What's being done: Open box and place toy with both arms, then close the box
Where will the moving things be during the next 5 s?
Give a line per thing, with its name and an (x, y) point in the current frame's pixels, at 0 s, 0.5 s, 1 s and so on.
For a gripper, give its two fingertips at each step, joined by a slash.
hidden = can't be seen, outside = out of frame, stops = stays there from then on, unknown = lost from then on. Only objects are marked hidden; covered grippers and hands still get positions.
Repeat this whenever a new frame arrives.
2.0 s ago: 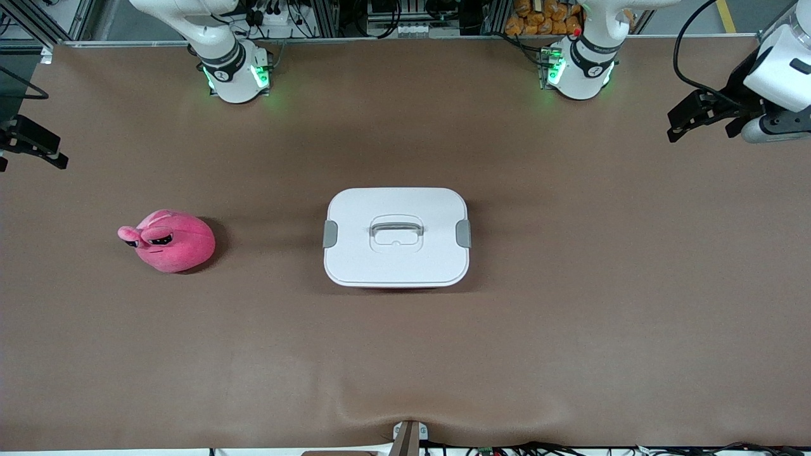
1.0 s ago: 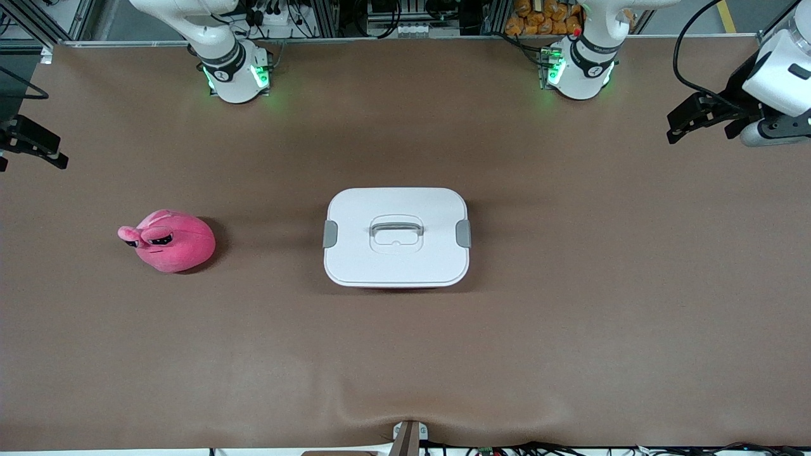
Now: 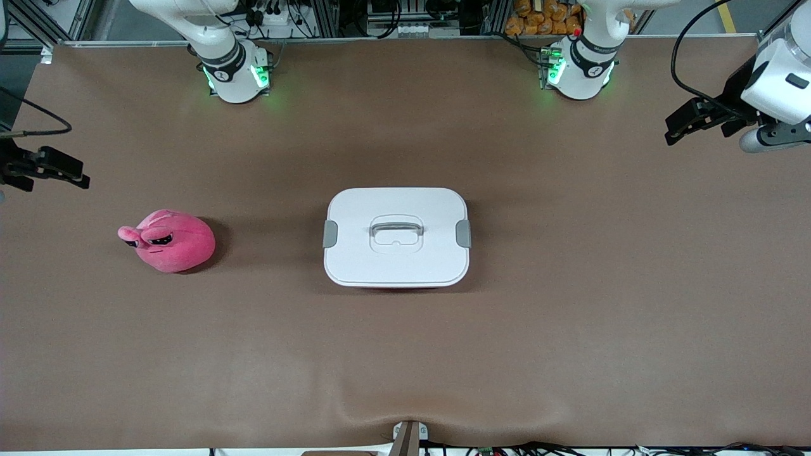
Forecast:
pink plush toy: (171, 241) (171, 241) (171, 241) (171, 241) (171, 241) (171, 241) (171, 241) (171, 241) (171, 241) (174, 248) (182, 268)
robot's left gripper: (669, 142)/(720, 134) (642, 150)/(689, 136) (607, 161)/(650, 141) (565, 171)/(602, 145) (510, 185)/(539, 155) (467, 196)/(488, 161) (436, 206)/(450, 169) (421, 212)/(431, 176) (411, 220)/(417, 186) (401, 222)/(404, 191) (396, 229)/(397, 201)
robot's right gripper: (34, 186)/(86, 184) (54, 202)/(103, 199) (70, 216)/(116, 214) (110, 239)/(150, 238) (127, 231)/(162, 244) (134, 215)/(165, 232) (140, 221)/(169, 239) (148, 228)/(166, 239) (156, 232)/(165, 238) (161, 239)/(164, 241) (165, 249)/(167, 250)

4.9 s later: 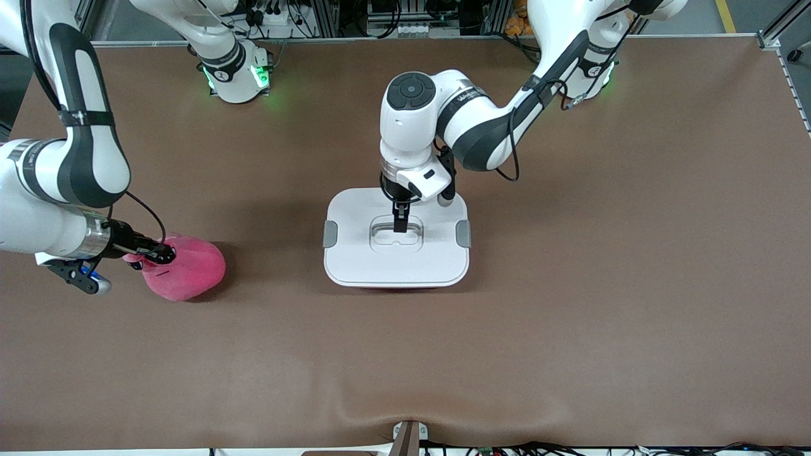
pink plush toy: (181, 267) (189, 270) (194, 266) (199, 262) (204, 258) (207, 259) (210, 260) (245, 249) (280, 238) (314, 227) (336, 229)
white box lid with grey handle: (397, 237) (397, 237) (397, 237) (397, 237) (397, 237) (396, 237) (395, 237) (436, 238) (476, 239) (517, 241) (547, 238)
robot's left gripper: (397, 229)/(398, 200) (396, 232)/(397, 206) (394, 232)/(395, 208) (395, 232)/(396, 214) (396, 228)/(396, 223) (396, 228)/(396, 225) (396, 229)/(396, 226) (405, 235)/(405, 232) (458, 240)/(458, 237) (525, 237)/(526, 233) (567, 237)/(568, 234)
robot's right gripper: (163, 247)/(165, 249) (170, 253)/(174, 254) (166, 253)/(170, 254) (178, 241)/(182, 242) (186, 236)/(190, 237) (188, 236)/(192, 237) (190, 235)/(193, 235) (204, 229)/(208, 228) (222, 213)/(226, 210) (292, 190)/(295, 187) (337, 193)/(339, 190)

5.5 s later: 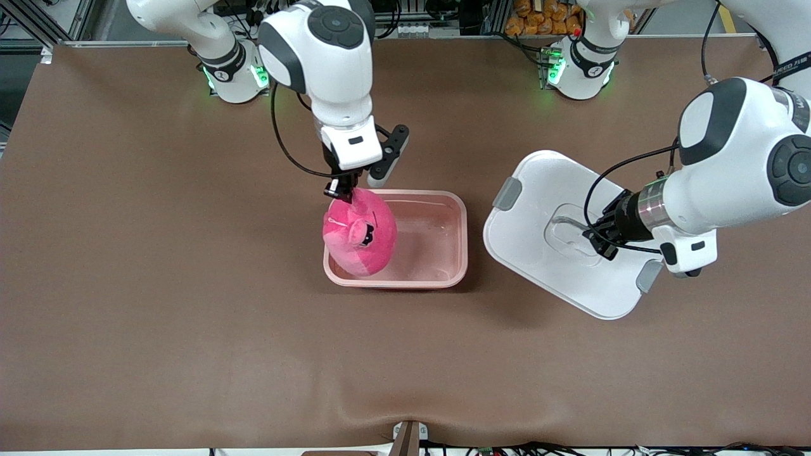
pink plush toy: (359, 232) (365, 237) (371, 242) (400, 239) (413, 240) (410, 244) (405, 248) (400, 249) stops
white box lid with grey handle: (577, 234) (596, 232) (594, 229) (598, 227) (600, 225) (603, 223) (606, 222) (607, 222) (607, 222) (602, 220) (531, 220)
robot's left gripper: (586, 235)/(588, 233) (606, 234)/(608, 231) (606, 232)/(607, 229) (610, 230)/(611, 228) (611, 226)/(613, 224) (616, 225)/(617, 222) (619, 224)/(620, 222) (618, 224)/(620, 222) (619, 224)/(620, 222) (613, 223)/(614, 220) (544, 221)/(545, 218)
robot's right gripper: (348, 201)/(350, 198) (355, 207)/(356, 204) (365, 217)/(366, 214) (399, 211)/(401, 208) (422, 209)/(424, 207) (422, 224)/(425, 222) (417, 229)/(425, 222) (410, 234)/(436, 214) (414, 230)/(443, 209) (335, 237)/(376, 221) (211, 235)/(254, 225)

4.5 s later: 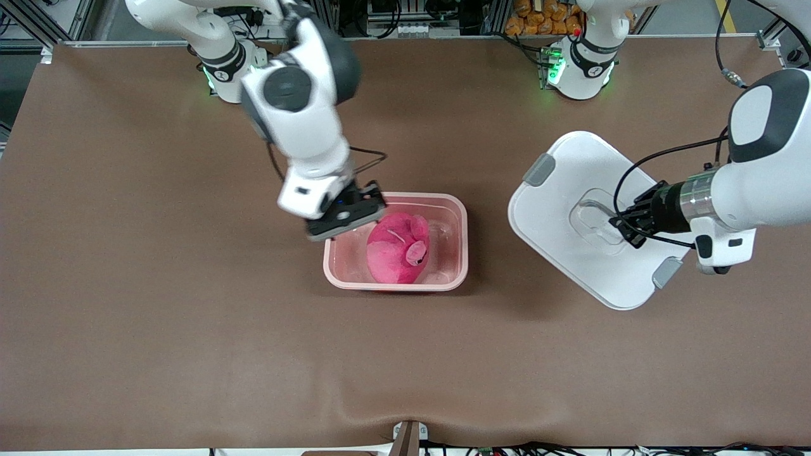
white box lid with grey handle: (602, 220) (531, 220) (490, 224) (448, 227) (407, 231) (399, 233) (392, 236) (386, 238) (389, 239) (394, 238) (397, 238)
robot's left gripper: (613, 223)/(614, 220) (544, 221)/(545, 218) (476, 219)/(478, 216) (430, 219)/(431, 217) (404, 220)/(405, 218) (393, 229)/(393, 227) (387, 230)/(387, 228) (383, 228)/(383, 226) (385, 229)/(386, 227) (392, 229)/(392, 227) (393, 229)/(393, 227)
robot's right gripper: (335, 237)/(376, 221) (211, 235)/(254, 225) (133, 208)/(176, 204) (71, 175)/(119, 170) (58, 164)/(106, 160) (56, 162)/(104, 159) (49, 161)/(97, 156) (44, 168)/(96, 163) (52, 169)/(100, 164) stops

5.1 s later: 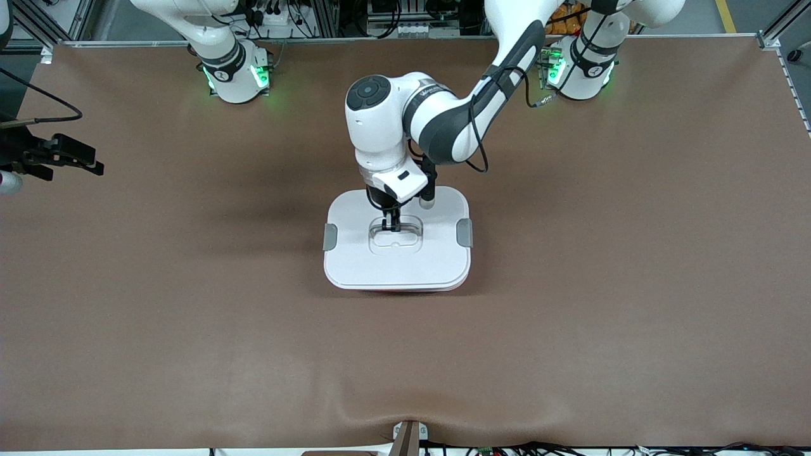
robot's left gripper: (394, 229)/(395, 227) (395, 229)/(395, 227) (397, 229)/(397, 226) (399, 229)/(399, 227) (399, 230)/(399, 228) (399, 231)/(400, 227) (399, 240)/(403, 213) (399, 238)/(405, 205) (419, 241)/(428, 205) (497, 237)/(518, 200) (573, 218)/(610, 189)

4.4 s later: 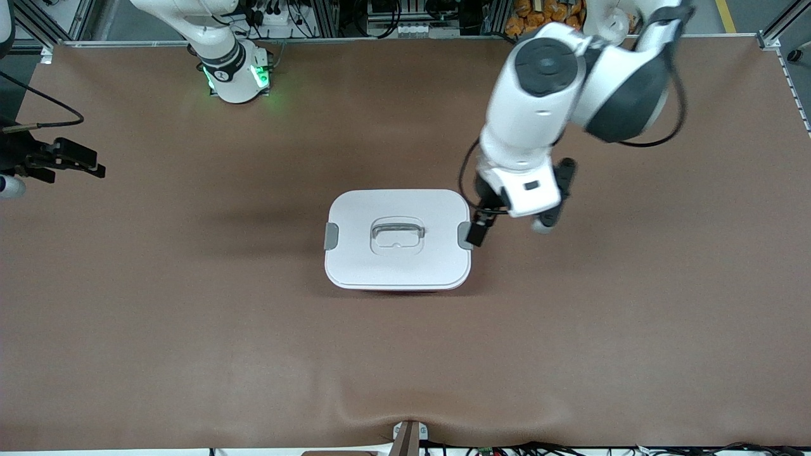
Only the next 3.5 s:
robot's left gripper: (471, 241)/(488, 203) (553, 222)/(586, 190) (629, 206)/(673, 185) (654, 190)/(701, 173) (666, 155)/(714, 141) (657, 153)/(704, 141) (666, 159)/(714, 148) (679, 160)/(730, 153)

